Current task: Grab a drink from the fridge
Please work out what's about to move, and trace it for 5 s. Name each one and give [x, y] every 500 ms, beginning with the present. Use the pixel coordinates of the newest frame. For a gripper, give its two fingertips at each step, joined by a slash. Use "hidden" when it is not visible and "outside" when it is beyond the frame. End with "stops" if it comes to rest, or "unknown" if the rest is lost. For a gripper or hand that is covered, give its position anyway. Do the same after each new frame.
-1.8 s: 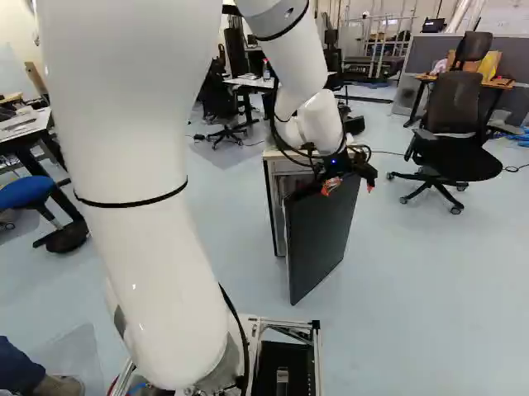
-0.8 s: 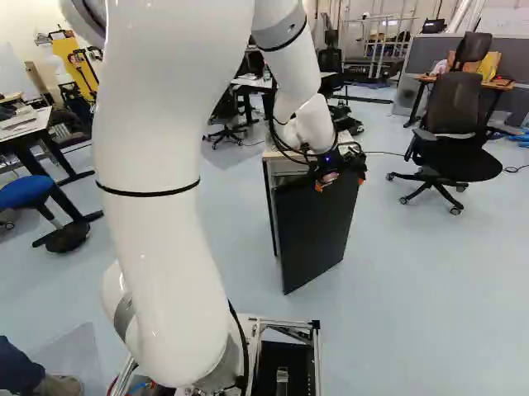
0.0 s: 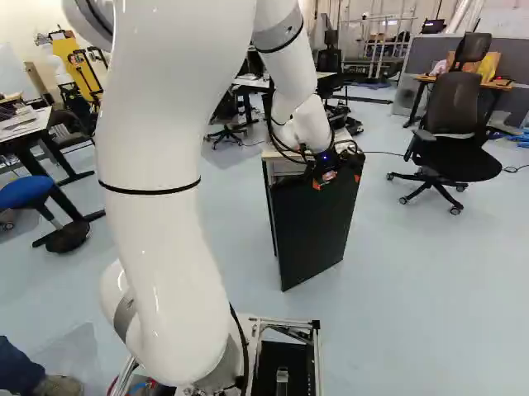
gripper: [318, 190]/[358, 181] [318, 189]/[357, 180] [319, 185]/[358, 174] [320, 186]/[359, 175] [320, 189]/[360, 178] [317, 188]/[356, 176] [318, 193]/[355, 179] [316, 192]/[353, 177] [314, 190]/[350, 174] [312, 188]/[348, 172] [312, 186]/[345, 170]

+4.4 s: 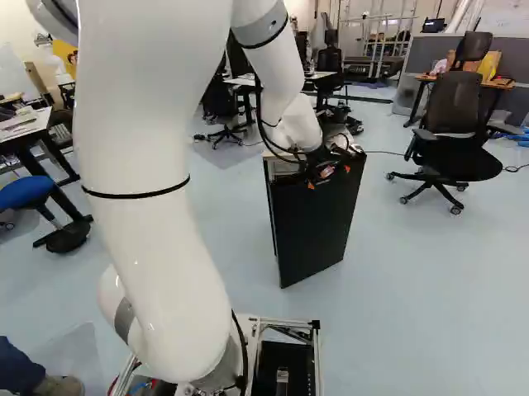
black mini fridge door: [315, 219] [314, 217] [313, 215] [313, 215] [312, 213] [312, 211] [312, 209] stops
gripper: [312, 189]/[348, 172] [312, 186]/[346, 170] [311, 184]/[345, 168] [309, 185]/[343, 171] [306, 184]/[340, 171] [302, 182]/[336, 170] [300, 180]/[333, 169] [300, 178]/[333, 168] [299, 177]/[331, 166] stops

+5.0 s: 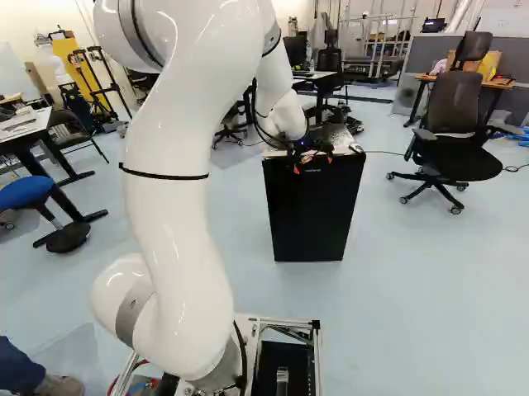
gripper: [298, 173]/[330, 163] [295, 176]/[327, 165] [291, 178]/[324, 168] [285, 173]/[318, 164] [277, 163]/[309, 156] [269, 154]/[300, 148] [261, 146]/[294, 142] [264, 144]/[298, 143] [270, 146]/[303, 147] stops

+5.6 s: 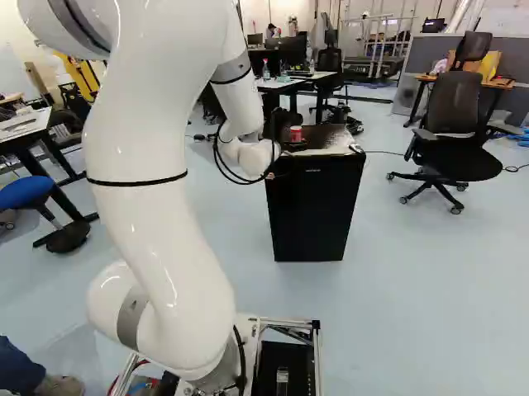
gripper: [276, 144]/[307, 143] [278, 140]/[308, 139] [279, 137]/[308, 134] [281, 136]/[309, 133] [283, 138]/[310, 136] [283, 137]/[310, 134] [283, 137]/[311, 134] [287, 136]/[308, 134] [288, 135]/[302, 134] [287, 128]/[301, 126] [286, 126]/[300, 125]

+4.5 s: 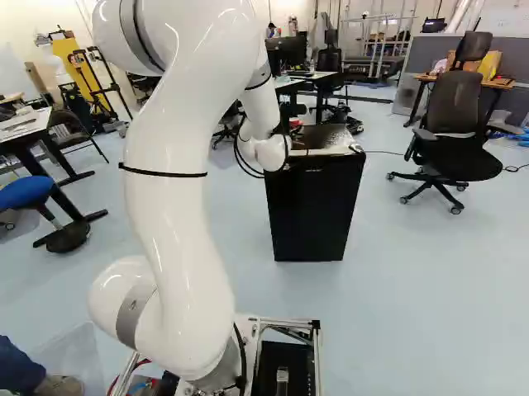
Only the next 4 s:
red soda can: [293, 126] [293, 125] [289, 125] [281, 129] [268, 137] [256, 152] [249, 165] [243, 175] [242, 176]
gripper: [287, 128]/[301, 126] [286, 126]/[300, 125] [282, 127]/[296, 125] [273, 130]/[288, 129] [260, 139]/[276, 137] [248, 153]/[266, 151] [240, 166]/[258, 164] [234, 176]/[253, 174] [233, 177]/[252, 175]

